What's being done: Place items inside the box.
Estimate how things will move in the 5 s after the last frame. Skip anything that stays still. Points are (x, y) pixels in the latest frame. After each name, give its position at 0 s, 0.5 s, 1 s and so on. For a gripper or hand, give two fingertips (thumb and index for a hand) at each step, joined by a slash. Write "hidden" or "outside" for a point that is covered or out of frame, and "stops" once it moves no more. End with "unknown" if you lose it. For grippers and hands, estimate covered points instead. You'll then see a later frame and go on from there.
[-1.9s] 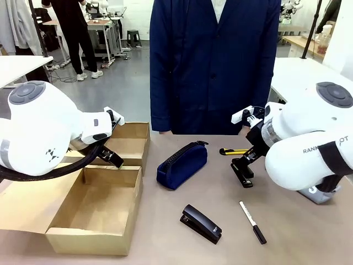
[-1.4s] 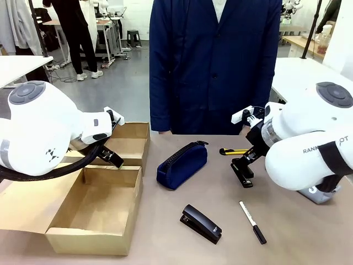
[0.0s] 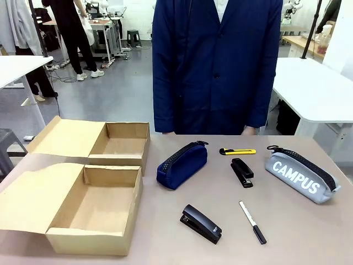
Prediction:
gray CAMPUS pencil case: (302, 175) (302, 175) (302, 175) (302, 175) (302, 176) (247, 154) (192, 131) (125, 119) (117, 133) (113, 142) (113, 143)
hand on the left: (175, 139)/(170, 146) (174, 139)/(169, 146) (172, 138)/(167, 145) (172, 137)/(167, 145) (168, 138)/(163, 145) (164, 120)/(157, 129) (159, 102)/(152, 113) (127, 100)/(115, 101) (121, 118)/(109, 120) (117, 131)/(106, 134) (119, 137)/(105, 140)
hand on the right: (242, 136)/(246, 144) (239, 136)/(244, 143) (229, 133)/(234, 137) (298, 149)/(317, 158) (298, 168)/(324, 179) (257, 137)/(274, 148) (215, 106)/(224, 116) (202, 113)/(207, 116) (224, 127)/(229, 133) (235, 136)/(239, 143) (230, 136)/(234, 143)
robot's right gripper: outside outside outside outside outside outside outside (303, 158)/(289, 147) (287, 160)/(270, 151) (256, 165)/(233, 162) (255, 174)/(232, 173)

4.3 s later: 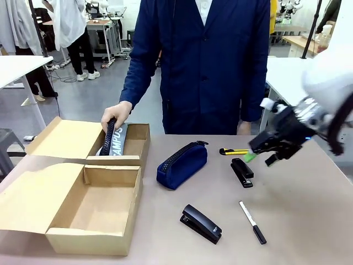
slim black stapler: (242, 173) (242, 173) (242, 173) (242, 173) (243, 172) (264, 181) (278, 190) (218, 191) (116, 190) (115, 198) (114, 206)
hand on the left: (116, 128)/(106, 131) (118, 135)/(105, 138) (120, 140)/(104, 142) outside outside outside outside outside outside outside outside
hand on the right: (238, 136)/(242, 143) (232, 136)/(236, 143) (226, 136)/(231, 143) (222, 136)/(227, 143) (224, 136)/(228, 143) (225, 136)/(230, 143) (226, 135)/(230, 142) (231, 140)/(235, 147) (239, 149)/(244, 157) outside outside
robot's right gripper: (266, 164)/(245, 159) (256, 169)/(232, 167) (253, 176)/(232, 175) (246, 172)/(234, 171) (245, 173)/(237, 172) (256, 171)/(247, 169) (291, 187)/(279, 185) (220, 187)/(209, 182) (122, 189)/(111, 184) (120, 196)/(110, 193) (125, 201)/(111, 196)

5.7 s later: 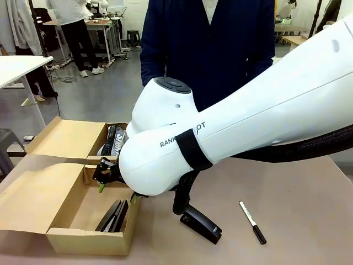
white marker with black cap: (253, 222) (253, 222) (253, 222) (253, 222) (253, 222) (253, 222) (253, 222) (253, 222) (252, 221) (250, 220) (224, 166)
hand on the left: outside (143, 130)/(135, 137) (158, 120)/(148, 133) outside outside outside (153, 134)/(146, 142) (167, 138)/(161, 145) (165, 137)/(159, 144) (164, 135)/(158, 142) (180, 123)/(181, 133)
hand on the right: outside outside outside outside outside (226, 136)/(231, 143) (227, 136)/(232, 143) (224, 128)/(224, 134) (233, 174)/(236, 182) (242, 221)/(247, 231) (221, 165)/(223, 174)
robot's right gripper: (129, 200)/(102, 190) (130, 200)/(98, 187) (207, 196)/(181, 171) (207, 196)/(181, 171) (207, 196)/(181, 171) (229, 200)/(206, 171) (304, 192)/(294, 158) outside (351, 210)/(349, 176) (351, 209)/(349, 176) (348, 209)/(346, 176)

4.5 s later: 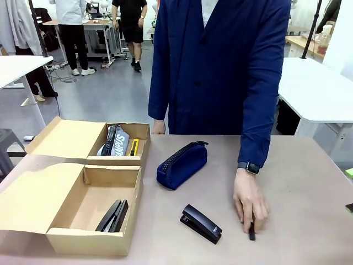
white marker with black cap: (250, 220) (224, 166) (198, 112) (141, 123) hidden hidden hidden hidden hidden hidden hidden
hand on the left: (164, 135)/(158, 142) (180, 123)/(181, 133) (196, 110)/(205, 124) (144, 125)/(142, 131) (132, 134)/(122, 141) (155, 126)/(148, 131) outside outside outside (160, 136)/(155, 144) (160, 135)/(155, 142)
hand on the right: (242, 221)/(247, 231) (221, 165)/(223, 174) (199, 110)/(199, 116) (220, 127)/(225, 131) outside outside (224, 135)/(229, 142) (226, 135)/(230, 142) (225, 129)/(229, 134) (226, 159)/(233, 167) (219, 193)/(229, 202)
robot's right gripper: (351, 209)/(349, 176) (348, 209)/(346, 176) (318, 190)/(304, 169) (337, 183)/(330, 159) (238, 164)/(216, 148) (211, 174)/(185, 161) (200, 163)/(183, 167) (194, 153)/(189, 165) (185, 139)/(191, 157) (175, 146)/(182, 163) (165, 154)/(166, 176)

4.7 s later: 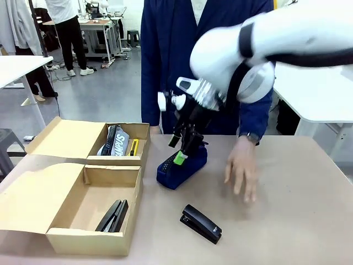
black stapler with white logo: (201, 224) (204, 214) (204, 183) (201, 119) (161, 114) (131, 139) (136, 145) (136, 148) stops
hand on the left: (160, 136)/(155, 144) (161, 135)/(155, 141) (171, 124)/(166, 136) (196, 101)/(193, 126) (164, 108)/(154, 116) (135, 139)/(119, 140) (143, 146)/(129, 147) (142, 148)/(128, 150) (142, 146)/(130, 150) (142, 124)/(135, 131) (144, 97)/(142, 103)
hand on the right: (227, 182)/(237, 193) (213, 201)/(224, 207) (203, 185)/(213, 189) (199, 113)/(205, 124) (188, 107)/(192, 112) (233, 135)/(237, 141) outside outside (229, 135)/(233, 142) (227, 135)/(231, 142) (224, 135)/(229, 142)
robot's right gripper: (171, 147)/(176, 163) (171, 170)/(178, 202) (209, 163)/(238, 210) (293, 63)/(315, 78) (329, 70)/outside (283, 111)/(296, 130) (198, 160)/(203, 187) (183, 142)/(189, 162) (171, 142)/(179, 157) (174, 155)/(183, 166) (177, 160)/(183, 167)

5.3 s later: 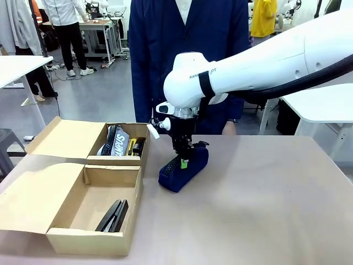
navy blue pencil case: (184, 167) (195, 167) (206, 167) (217, 186) (176, 187) (160, 198) (237, 210) (266, 233) (265, 233) (216, 202) (234, 210)
cardboard box with hinged lid: (94, 144) (94, 144) (94, 144) (94, 144) (94, 144) (98, 143) (115, 138) (118, 143) (119, 146) stops
hand on the left: outside outside outside outside (98, 113)/(100, 121) (91, 97)/(89, 113) (113, 79)/(99, 92) (138, 108)/(128, 111) (149, 121)/(142, 124) (155, 117)/(151, 122) outside
hand on the right: (222, 135)/(227, 141) (224, 135)/(229, 142) (226, 135)/(231, 142) outside (91, 126)/(82, 140) (73, 127)/(65, 152) (105, 106)/(87, 136) (125, 130)/(124, 147) (135, 147)/(141, 155) (152, 140)/(157, 145) (199, 134)/(205, 139)
robot's right gripper: (181, 165)/(182, 166) (182, 163)/(182, 164) (196, 159)/(195, 160) (208, 175)/(206, 176) (175, 170)/(172, 170) (143, 174)/(139, 174) (236, 189)/(232, 188) (278, 216)/(273, 214) (275, 215)/(270, 214) (207, 177)/(204, 177) (235, 187)/(231, 186)

